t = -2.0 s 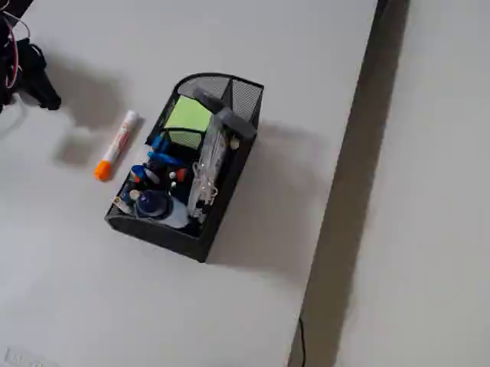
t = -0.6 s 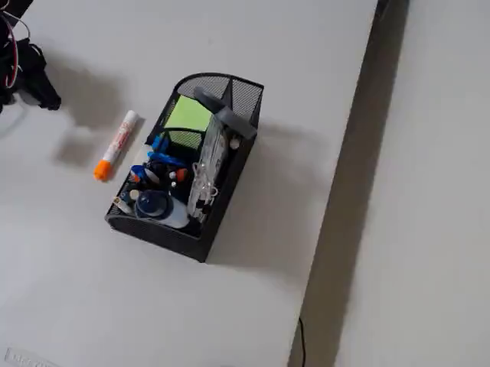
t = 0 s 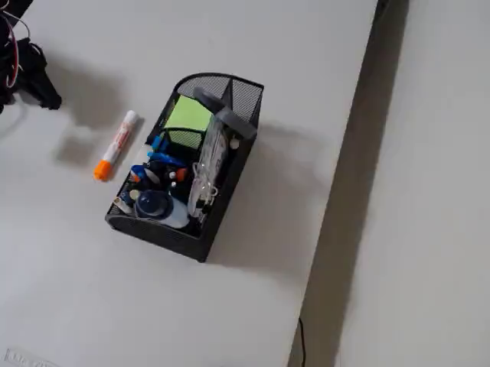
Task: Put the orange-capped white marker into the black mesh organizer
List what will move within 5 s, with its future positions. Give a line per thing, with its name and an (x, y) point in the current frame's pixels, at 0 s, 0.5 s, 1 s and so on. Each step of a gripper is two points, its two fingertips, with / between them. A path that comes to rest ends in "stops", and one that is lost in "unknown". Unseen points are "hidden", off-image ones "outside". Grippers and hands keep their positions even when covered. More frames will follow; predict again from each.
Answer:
orange-capped white marker: (116, 145) (116, 145) (116, 145) (114, 141) (107, 132) (110, 113) (128, 93) (150, 119) (173, 145) (182, 155) (182, 155)
black robot gripper: (53, 108)/(59, 103) (70, 116)/(85, 115) (86, 124)/(110, 127) (96, 128)/(124, 132) (96, 128)/(119, 129) (104, 116)/(122, 109) (122, 99)/(138, 78) (141, 126)/(159, 95) (160, 154)/(180, 112) (143, 150)/(161, 113) (103, 124)/(115, 103)

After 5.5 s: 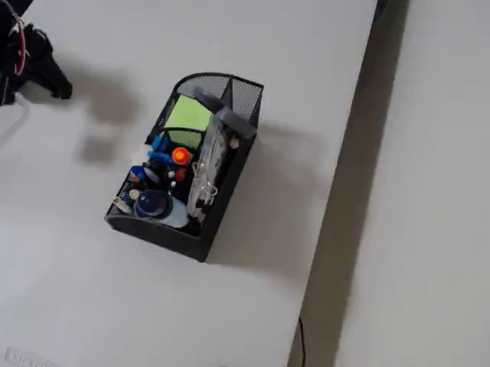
black robot gripper: (63, 98)/(70, 93) (56, 112)/(63, 108) stops

